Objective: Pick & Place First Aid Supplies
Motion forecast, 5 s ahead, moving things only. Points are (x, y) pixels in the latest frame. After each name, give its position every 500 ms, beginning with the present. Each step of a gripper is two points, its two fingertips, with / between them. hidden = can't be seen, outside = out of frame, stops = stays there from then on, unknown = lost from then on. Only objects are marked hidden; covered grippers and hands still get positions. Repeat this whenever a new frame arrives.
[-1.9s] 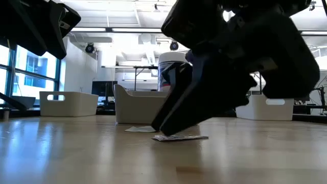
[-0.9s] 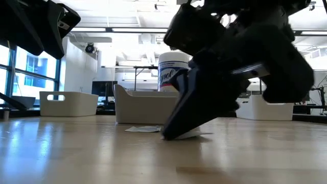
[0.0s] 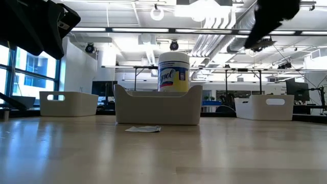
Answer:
white printed sachet: (263, 44) (270, 65) (256, 92) hidden hidden hidden hidden hidden hidden hidden hidden
robot's right gripper: (244, 46)/(244, 46) (266, 63)/(266, 63) (253, 90)/(253, 90) (251, 105)/(253, 105) (245, 83)/(248, 82) (253, 55)/(254, 58) outside outside outside outside outside

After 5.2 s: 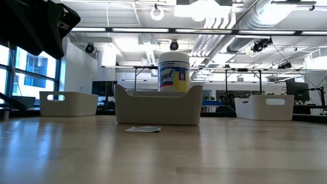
wrapped adhesive bandage: hidden hidden (272, 134) (270, 130) (268, 128) (264, 130) (261, 132) (258, 128) (257, 115) (259, 105) (254, 78)
robot's right gripper: outside outside (268, 105)/(268, 105) (285, 115)/(279, 115) (290, 136)/(279, 133) (279, 127)/(270, 124) (278, 145)/(268, 141) (266, 141)/(265, 140) (261, 96)/(261, 96) (261, 102)/(261, 102) (251, 67)/(251, 67)

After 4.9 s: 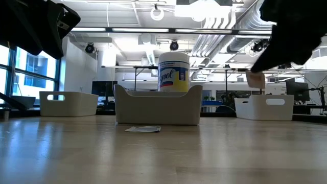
wrapped adhesive bandage: (255, 80) (250, 72) (257, 81) (262, 88) hidden hidden hidden hidden hidden hidden hidden
flat white packet: (143, 129) (143, 129) (143, 129) (143, 129) (143, 129) (143, 129) (143, 129) (143, 129) (143, 129) (123, 131) (97, 133)
robot's left gripper: (58, 56)/(38, 52) (58, 56)/(38, 52) (58, 56)/(38, 52) (57, 56)/(37, 52) (55, 56)/(35, 51) (59, 47)/(38, 41) (82, 15)/(66, 2) (112, 73)/(106, 73) (136, 121)/(135, 126) (129, 132)/(128, 137) (83, 122)/(70, 125)
robot's right gripper: (253, 72)/(253, 72) (245, 66)/(245, 66) (250, 76)/(250, 76) (255, 88)/(255, 88) (258, 104)/(258, 104) (259, 103)/(266, 104) (248, 76)/(253, 77) (223, 42)/(226, 44) (217, 38)/(219, 41) (218, 33)/(220, 36) (219, 35)/(220, 38)

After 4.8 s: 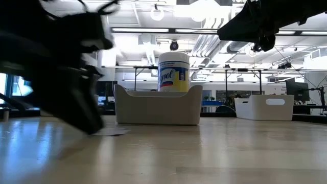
flat white packet: (108, 132) (82, 135) (79, 134) (76, 134) (69, 134) (64, 134) (70, 128) (76, 96) (82, 65) (78, 70) (74, 82)
robot's left gripper: (100, 131)/(93, 136) (116, 110)/(110, 112) (116, 130)/(109, 134) (99, 141)/(97, 143) (102, 104)/(102, 104) (94, 117)/(85, 119) (89, 139)/(84, 141) (95, 112)/(95, 112) (83, 65)/(83, 65) (83, 66)/(83, 66) (74, 81)/(74, 81)
robot's right gripper: (218, 33)/(220, 37) (219, 39)/(220, 42) (218, 42)/(220, 45) (218, 41)/(220, 44) (219, 43)/(220, 46) (218, 43)/(220, 46) (217, 45)/(218, 48) (216, 46)/(217, 49) (204, 41)/(206, 43) (200, 39)/(202, 41) (199, 49)/(201, 50)

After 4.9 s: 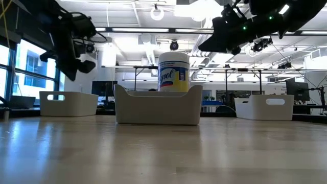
robot's left gripper: (74, 78)/(74, 78) (74, 91)/(75, 91) (75, 83)/(82, 84) (102, 68)/(107, 66) (117, 59)/(119, 54) (109, 56)/(109, 51) (103, 55)/(103, 50) (101, 54)/(104, 51) (103, 49)/(105, 47) (100, 61)/(100, 59) (94, 65)/(92, 64)
robot's right gripper: (199, 48)/(201, 50) (200, 55)/(202, 56) (201, 52)/(203, 53) (201, 51)/(203, 53) (203, 52)/(203, 53) (205, 53)/(205, 53) (208, 54)/(208, 54) (237, 47)/(237, 47) (239, 38)/(239, 38) (239, 43)/(239, 43) (239, 43)/(239, 43)

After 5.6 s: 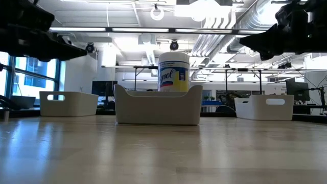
robot's left gripper: (85, 57)/(79, 57) (83, 51)/(76, 51) (80, 50)/(71, 49) (65, 41)/(51, 39) (55, 39)/(37, 39) (83, 51)/(75, 51) (84, 54)/(77, 53) stops
robot's right gripper: (240, 41)/(239, 41) (247, 60)/(246, 60) (255, 48)/(255, 48) stops

